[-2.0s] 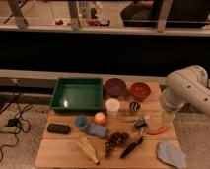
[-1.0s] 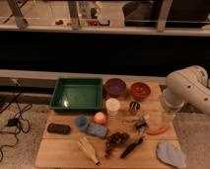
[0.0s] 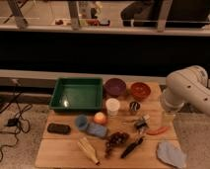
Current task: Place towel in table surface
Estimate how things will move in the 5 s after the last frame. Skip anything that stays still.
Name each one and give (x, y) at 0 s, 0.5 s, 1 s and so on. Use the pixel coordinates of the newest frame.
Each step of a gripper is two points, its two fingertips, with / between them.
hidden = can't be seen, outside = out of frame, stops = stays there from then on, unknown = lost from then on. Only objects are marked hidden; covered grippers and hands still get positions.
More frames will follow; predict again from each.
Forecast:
robot's right gripper: (164, 124)/(158, 100) (164, 124)/(158, 100) (163, 124)/(158, 100) (164, 123)/(159, 99) (165, 123)/(161, 99) (169, 124)/(165, 100) (173, 127)/(169, 103) (182, 132)/(182, 109) (186, 134)/(187, 112) (188, 140)/(189, 118) (193, 155)/(193, 130)

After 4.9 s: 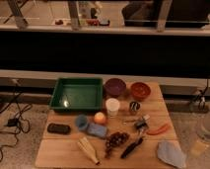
light blue towel: (171, 155) (171, 155) (171, 155) (170, 155) (170, 155) (170, 155) (170, 155) (170, 155) (172, 156) (173, 157) (174, 159)
robot's right gripper: (193, 153)/(193, 129) (191, 162)/(190, 137) (189, 167)/(184, 143) outside/(175, 147) outside/(171, 148) outside/(164, 143) (177, 167)/(166, 143) (177, 167)/(166, 144) (176, 166)/(167, 146) (176, 163)/(168, 146) (176, 161)/(170, 147)

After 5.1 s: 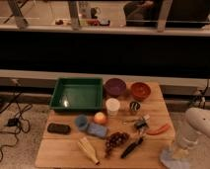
light blue towel: (175, 159) (176, 159) (175, 159) (175, 159) (175, 159) (175, 159) (175, 158) (175, 157) (173, 154) (172, 152) (172, 151)
robot's right gripper: (175, 159)/(171, 149) (174, 155)/(174, 153) (174, 154)/(174, 153) (174, 154)/(174, 153) (174, 154)/(174, 153) (175, 154)/(174, 152) (175, 153)/(174, 152) (175, 151)/(174, 149) (174, 146)/(173, 144) (174, 143)/(174, 142) (173, 144)/(173, 142)

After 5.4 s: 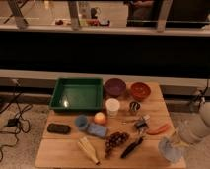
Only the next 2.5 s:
light blue towel: (171, 150) (170, 149) (169, 150) (168, 153) stops
robot's right gripper: (172, 143)/(171, 142) (169, 142)/(169, 141) (168, 143)/(168, 142) (167, 146)/(166, 144) (166, 147)/(165, 145) (166, 147)/(165, 146)

